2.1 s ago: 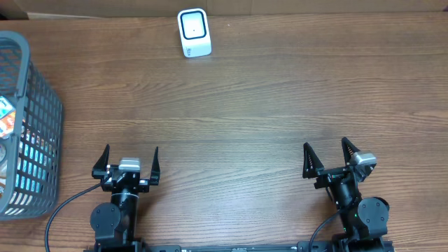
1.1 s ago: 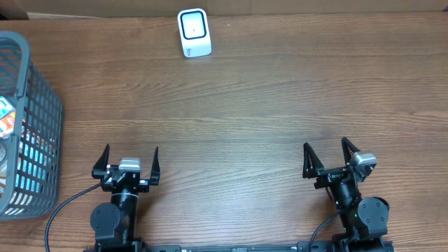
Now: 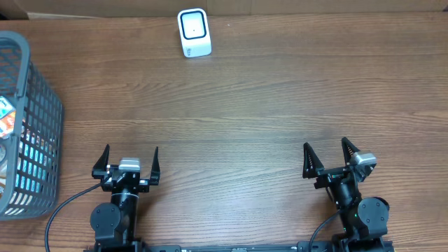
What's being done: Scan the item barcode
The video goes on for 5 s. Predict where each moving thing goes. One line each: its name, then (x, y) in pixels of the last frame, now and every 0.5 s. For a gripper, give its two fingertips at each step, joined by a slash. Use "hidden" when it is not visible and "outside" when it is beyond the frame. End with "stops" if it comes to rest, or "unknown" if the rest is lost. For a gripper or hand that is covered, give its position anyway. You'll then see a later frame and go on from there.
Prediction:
robot's left gripper: (111, 146)/(151, 148) (111, 146)/(151, 148) (111, 146)/(150, 148) (109, 148)/(149, 150) (105, 128)/(147, 132) (114, 110)/(154, 114) (121, 99)/(158, 101) (104, 69)/(145, 66) outside/(32, 52) outside outside

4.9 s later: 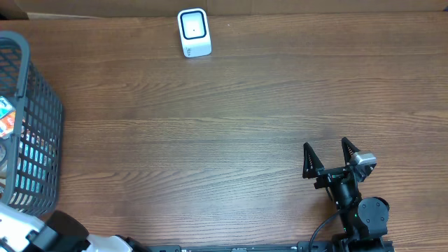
robot's left gripper: outside outside (7, 174)/(25, 148) (19, 180)/(38, 153) (21, 174)/(34, 155) (32, 166)/(32, 166) outside outside (5, 158)/(27, 138) (34, 164)/(38, 160) (30, 161)/(30, 161)

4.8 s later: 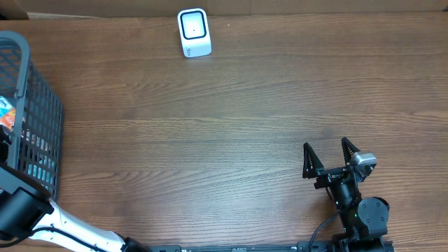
teal wipes packet: (31, 168) (30, 167) (30, 167) (31, 168) (31, 168) hidden (20, 82) (100, 91) (201, 120) (216, 127) (216, 127)
robot's left gripper: (35, 163)/(36, 163) (16, 158)/(17, 158) outside (21, 179)/(36, 163) (32, 171)/(32, 171) outside outside (101, 71)/(101, 71) (183, 110)/(183, 110) (187, 116)/(190, 115) (83, 65)/(118, 51)

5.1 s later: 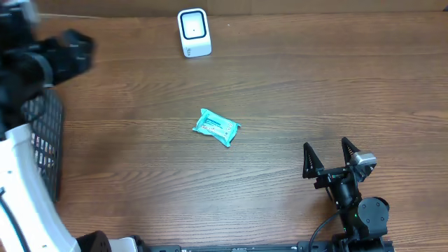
beige and brown snack pouch: (20, 165) (20, 165) (20, 165) (20, 165) (20, 166) (20, 167) (16, 160) (1, 123) (17, 73) (103, 53) (166, 104)
jar with green lid: hidden (1, 149) (1, 149) hidden hidden hidden hidden (1, 140) (1, 140) hidden (1, 140)
robot's left gripper: (46, 64)/(84, 46) outside outside (6, 165)/(30, 135) (18, 168)/(41, 140) (30, 157)/(33, 153) (23, 152)/(27, 148) outside outside (135, 61)/(142, 60) (180, 109)/(186, 109)

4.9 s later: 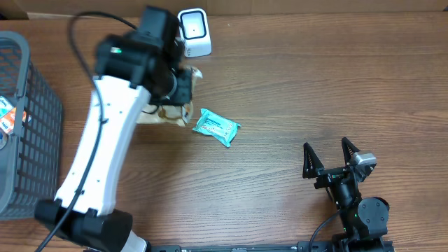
beige and brown snack pouch: (165, 97) (174, 132) (179, 143) stops
robot's left gripper: (177, 98)/(183, 98) (192, 133)/(196, 133) (192, 132)/(212, 133) (156, 77)/(185, 74) outside/(38, 78) outside outside outside outside outside outside

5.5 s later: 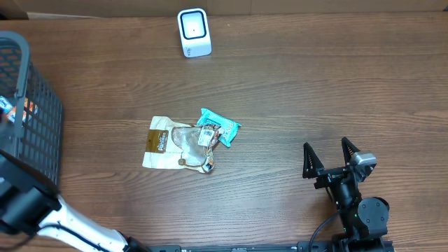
beige and brown snack pouch: (181, 145) (181, 145) (181, 145) (181, 145) (181, 145) (181, 145) (181, 145) (181, 145) (181, 145) (180, 151) (180, 157)
jar with green lid: hidden hidden (84, 73) (150, 86) (177, 93) (187, 97) (187, 97) (187, 97) (187, 107) (187, 114) (188, 119)
robot's left gripper: outside outside (85, 84)/(109, 74) (156, 77)/(176, 75) (177, 100)/(194, 99) (174, 109)/(197, 107) (171, 73)/(191, 72) (181, 77)/(187, 77) (184, 88)/(189, 87) (185, 101)/(191, 101) (168, 64)/(183, 63)

